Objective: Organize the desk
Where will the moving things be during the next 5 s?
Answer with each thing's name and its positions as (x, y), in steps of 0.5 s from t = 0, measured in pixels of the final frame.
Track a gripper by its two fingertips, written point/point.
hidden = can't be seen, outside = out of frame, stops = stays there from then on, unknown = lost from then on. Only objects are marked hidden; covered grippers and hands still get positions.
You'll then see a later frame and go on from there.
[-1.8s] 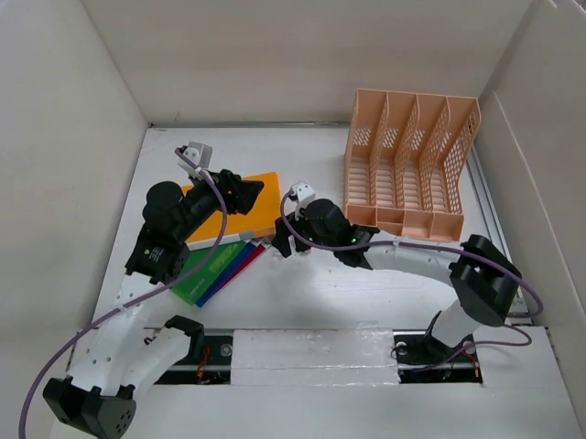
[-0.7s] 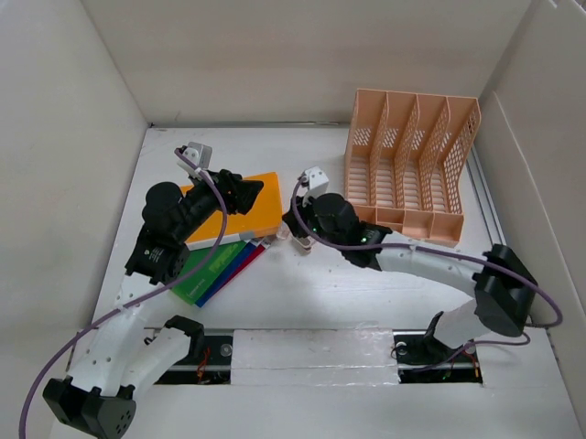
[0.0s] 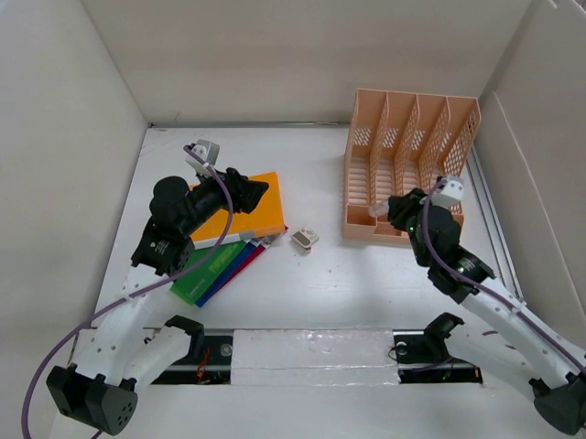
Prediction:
clear spray bottle with blue cap: (385, 206) (416, 220) (402, 215) (387, 210) (379, 207) (374, 207) hidden hidden hidden (400, 218) hidden
robot's right gripper: (391, 196)/(397, 198) (425, 206)/(430, 210) (414, 200)/(419, 203) (391, 194)/(397, 197) (378, 185)/(384, 188) (375, 184)/(381, 186) (371, 186)/(377, 188) (373, 186)/(379, 189) (389, 193)/(395, 197) (417, 206)/(422, 210) (411, 204)/(417, 208)

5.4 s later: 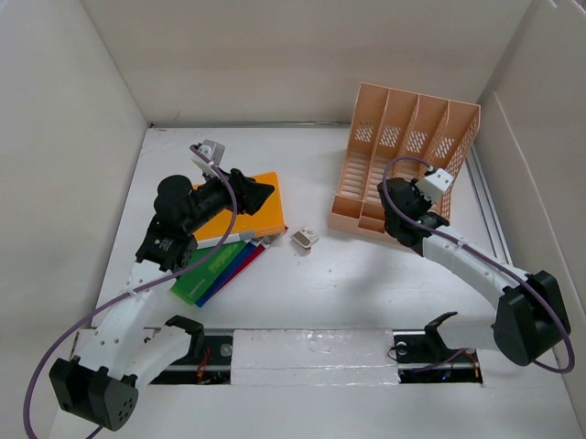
small white stapler: (304, 241) (304, 241) (304, 241) (304, 241) (305, 232) (305, 221) (306, 211) (344, 197) hidden hidden hidden
robot's left gripper: (255, 179)/(272, 185) (255, 179)/(273, 185) (256, 179)/(273, 185) (251, 178)/(264, 181) stops
robot's right gripper: (410, 198)/(415, 202) (402, 202)/(408, 206) (394, 188)/(415, 201) (324, 220)/(324, 220) (298, 234)/(311, 233) (299, 243)/(308, 242) (301, 221)/(309, 221) (342, 193)/(350, 194) (347, 202)/(356, 203) (346, 207)/(354, 208) (341, 211)/(355, 213)

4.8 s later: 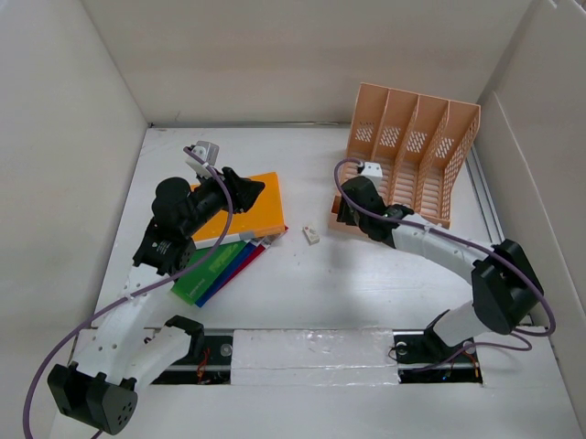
small white staple box: (310, 235) (310, 235) (310, 235) hidden hidden hidden hidden hidden hidden (345, 214) (345, 214)
robot's left gripper: (251, 179)/(263, 182) (251, 179)/(263, 182) (251, 179)/(263, 182) (251, 179)/(263, 182) (252, 179)/(263, 182) (251, 179)/(263, 183) (251, 179)/(263, 183) (251, 179)/(263, 183) (249, 178)/(262, 182) (246, 177)/(260, 181) (237, 179)/(253, 178)
robot's right gripper: (342, 210)/(354, 211) (338, 211)/(338, 211) (309, 238)/(326, 238) (308, 230)/(318, 231) (310, 215)/(318, 215) (346, 192)/(354, 194) (346, 203)/(356, 206) (339, 201)/(343, 202) (281, 220)/(295, 223) (273, 221)/(288, 227) (278, 221)/(279, 221)

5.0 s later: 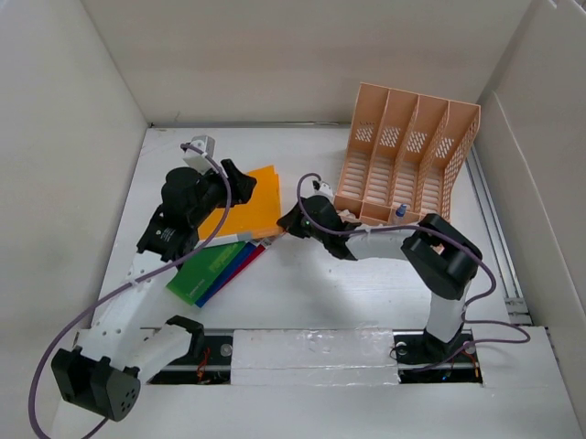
orange folder: (233, 209) (240, 209) (253, 222) (253, 221) (252, 221) (251, 220) (264, 200) (306, 150) (347, 104) (367, 123) (377, 137)
robot's left gripper: (237, 180)/(255, 179) (241, 191)/(265, 189) (247, 192)/(268, 190) (250, 188)/(271, 187) (253, 183)/(272, 183) (254, 183)/(273, 184) (253, 183)/(273, 184) (233, 175)/(253, 175) stops
robot's right gripper: (279, 221)/(280, 221) (286, 226)/(286, 226) (296, 239)/(309, 243) (295, 251)/(311, 260) (276, 241)/(290, 251) (276, 237)/(284, 245) (276, 225)/(277, 226) (286, 167)/(286, 167) (365, 131)/(365, 131) (392, 143)/(392, 143) (394, 154)/(394, 154)

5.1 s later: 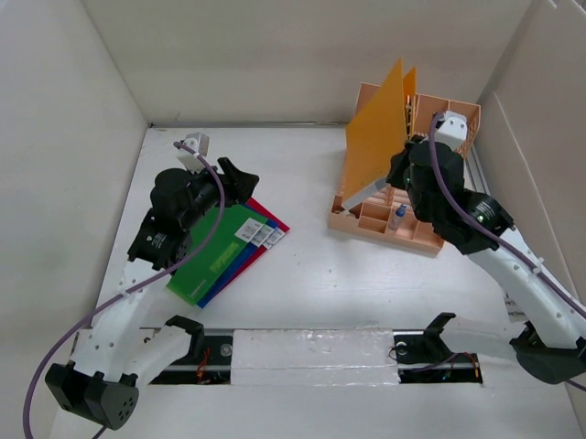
orange folder: (377, 139) (389, 136) (384, 135) (377, 132) (370, 132) (367, 143) stops
robot's right gripper: (396, 155)/(396, 155) (414, 156)/(414, 156) (392, 145)/(392, 145) (388, 130)/(388, 130) (383, 135)/(383, 135) (366, 140)/(388, 145) (323, 152)/(323, 152) (272, 210)/(281, 211) (260, 211)/(269, 212) (257, 219)/(263, 219) (269, 220)/(269, 220)

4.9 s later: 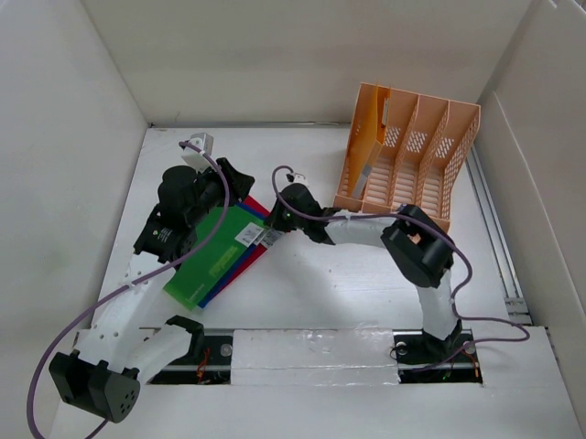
green folder: (213, 252) (230, 263) (229, 265) (228, 265) (227, 265) (285, 215) (355, 153) (426, 92) (462, 84) (481, 84) (503, 79)
blue folder: (220, 249) (220, 249) (220, 249) (220, 249) (220, 249) (221, 244) (223, 238) (224, 233) stops
red folder: (226, 248) (226, 248) (226, 248) (226, 248) (226, 248) (229, 244) (232, 240) (235, 236) stops
robot's right gripper: (266, 221)/(266, 221) (293, 231)/(295, 231) (280, 236)/(297, 240) (268, 247)/(281, 253) (270, 246)/(271, 247) (288, 217)/(288, 217) (371, 149)/(371, 149) (453, 119)/(453, 119) (481, 119)/(481, 119) (445, 132)/(445, 132) (522, 117)/(522, 117)

